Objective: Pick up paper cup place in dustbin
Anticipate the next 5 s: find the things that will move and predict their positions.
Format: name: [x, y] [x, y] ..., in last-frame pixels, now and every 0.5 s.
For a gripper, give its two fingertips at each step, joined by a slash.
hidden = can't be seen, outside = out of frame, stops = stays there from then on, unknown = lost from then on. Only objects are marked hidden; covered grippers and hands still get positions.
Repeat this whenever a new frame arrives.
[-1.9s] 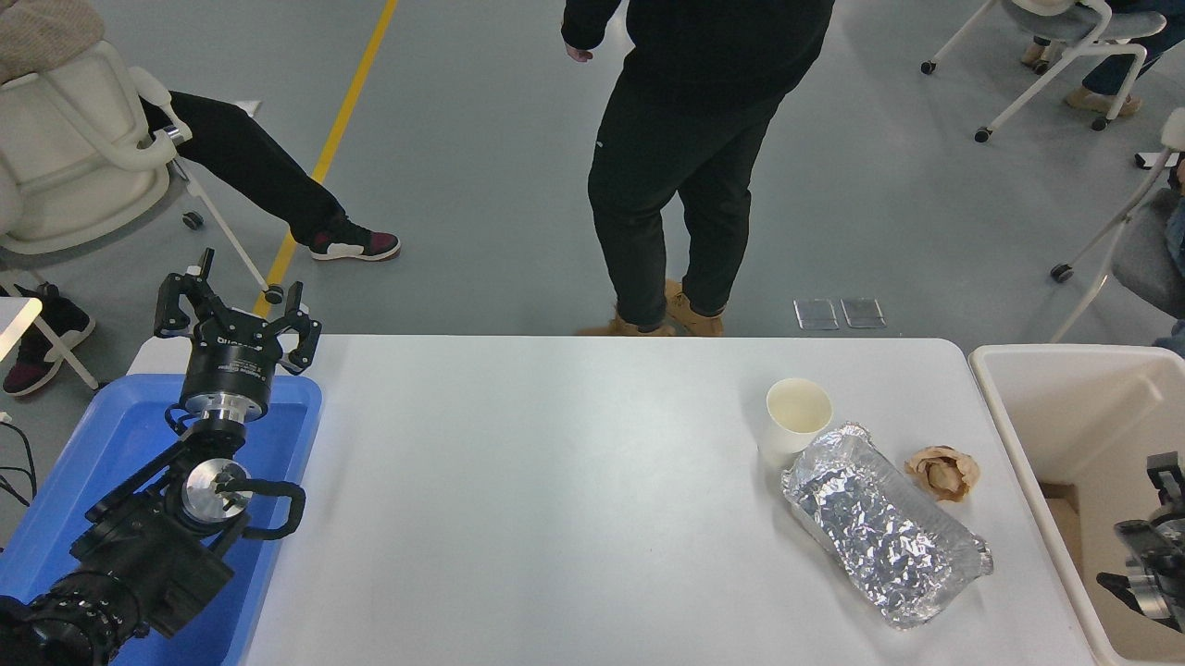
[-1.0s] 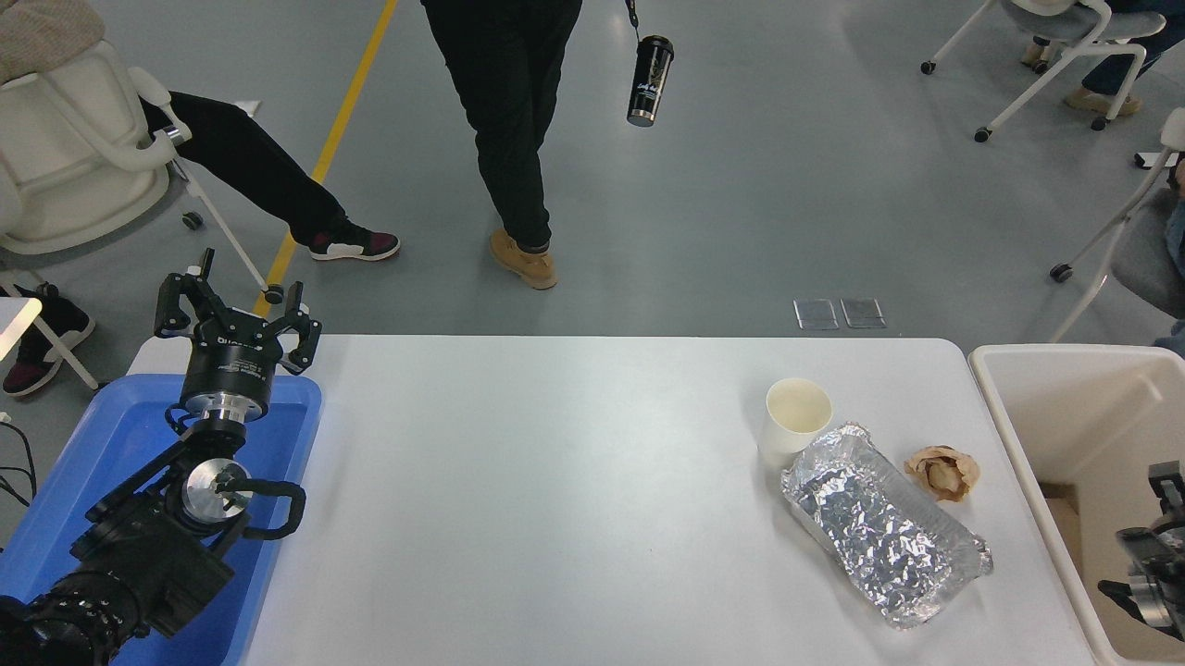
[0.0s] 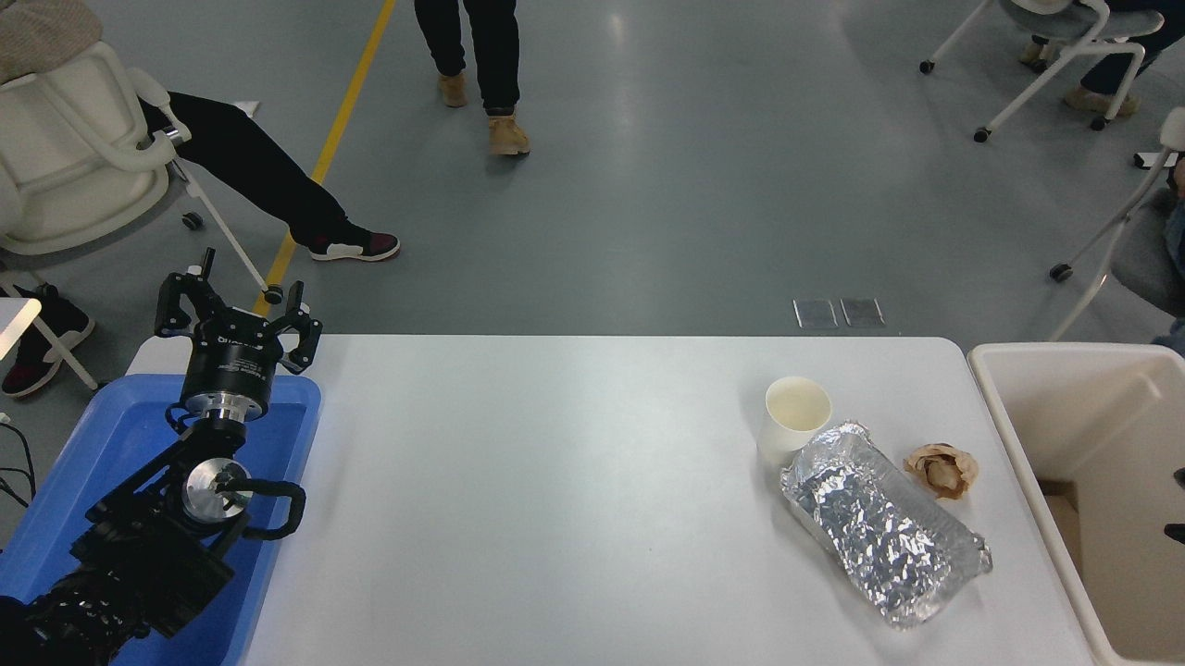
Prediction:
robot's right gripper: outside outside [1041, 168]/[1122, 210] [913, 248]/[1006, 284] [884, 282]/[987, 310] [878, 302]/[983, 325] [863, 329]/[958, 343] [829, 382]/[908, 390] [814, 406]/[886, 418] [826, 421]/[826, 421] [810, 409]/[810, 409]

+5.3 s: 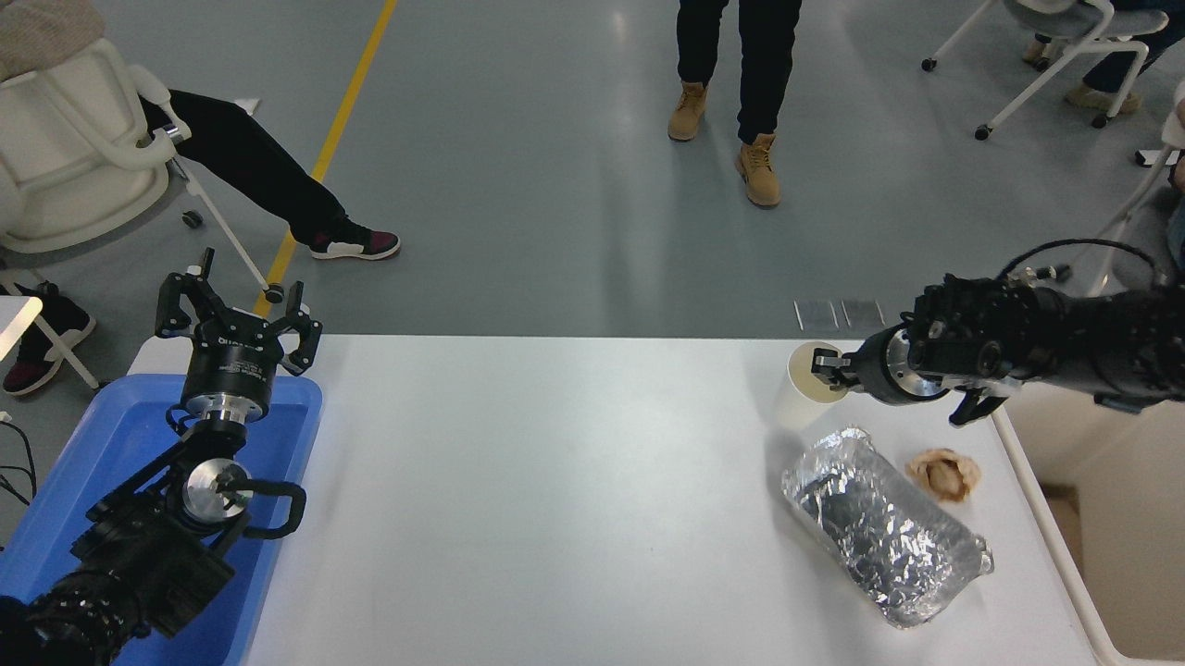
white paper cup: [809, 385] [877, 282] [908, 229] [971, 192] hidden hidden hidden [1083, 579] hidden hidden hidden
robot's right gripper: [839, 378]/[839, 378] [916, 280]/[916, 280] [952, 230]/[952, 230] [980, 202]/[980, 202] outside outside outside outside outside [1090, 313]/[1156, 367] [996, 252]/[1063, 300]

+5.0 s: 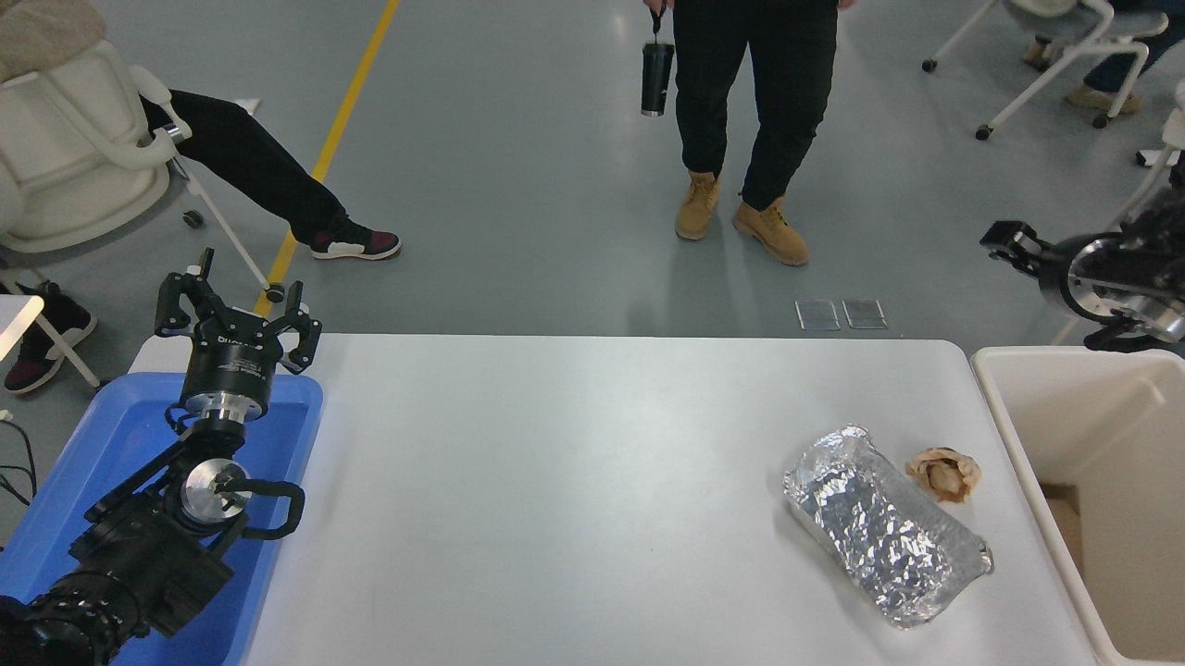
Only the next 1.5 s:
robot's right gripper: [994, 251]/[1061, 299] [946, 239]/[1024, 277] [941, 257]/[1022, 295] [919, 292]/[1003, 330]

